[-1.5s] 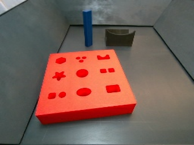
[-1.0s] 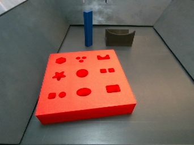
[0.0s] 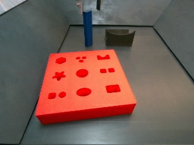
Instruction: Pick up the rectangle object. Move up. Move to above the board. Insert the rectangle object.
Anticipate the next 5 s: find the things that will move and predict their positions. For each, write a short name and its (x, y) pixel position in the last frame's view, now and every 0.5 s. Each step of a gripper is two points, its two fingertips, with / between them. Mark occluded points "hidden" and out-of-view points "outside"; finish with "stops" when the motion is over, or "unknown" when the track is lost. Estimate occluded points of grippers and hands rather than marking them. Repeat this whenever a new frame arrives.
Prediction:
blue rectangular peg: (88, 28) (87, 29) (87, 29) (87, 30) (88, 30) (87, 29) (87, 18) (88, 8) (90, 2) (90, 2) (92, 3)
gripper: (99, 10)/(83, 14) (95, 17)/(83, 22) (94, 18)/(82, 23) (91, 19)/(85, 21) (92, 19)/(87, 21) (91, 19)/(86, 21) (91, 7)/(85, 9) outside outside outside outside

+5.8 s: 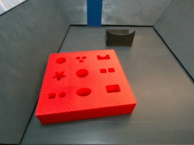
blue rectangular peg: (94, 6) (102, 16) (114, 27) (117, 31) (118, 33) (118, 34) (121, 35) (119, 38) (118, 41) (114, 45) (114, 51)
gripper: outside outside (125, 7)/(107, 9) (128, 7)/(109, 10) (131, 11)/(110, 14) (130, 11)/(109, 15) (134, 13)/(113, 16) (134, 18)/(113, 21) (130, 24)/(109, 27) (126, 30)/(105, 32) (125, 36)/(105, 38)

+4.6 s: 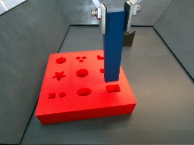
blue rectangular peg: (114, 45) (114, 52) (115, 55) (116, 57) (116, 58) (116, 60) (116, 61) (116, 62) (116, 62) (114, 64) (113, 65)
gripper: (125, 31)/(105, 33) (125, 38)/(105, 40) (126, 42)/(107, 44) (127, 44)/(108, 46) (127, 45)/(108, 47) (127, 47)/(108, 49) (126, 49)/(108, 51) (127, 49)/(109, 51) (126, 50)/(108, 52) (124, 52)/(106, 54) (123, 54)/(105, 56)

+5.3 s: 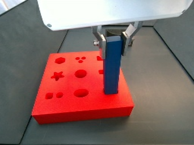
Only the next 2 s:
blue rectangular peg: (112, 66) (111, 68) (110, 69) (110, 71) (109, 72)
gripper: (122, 54)/(104, 57) (120, 57)/(102, 60) (119, 60)/(101, 63) (118, 62)/(100, 65) (119, 63)/(101, 66)

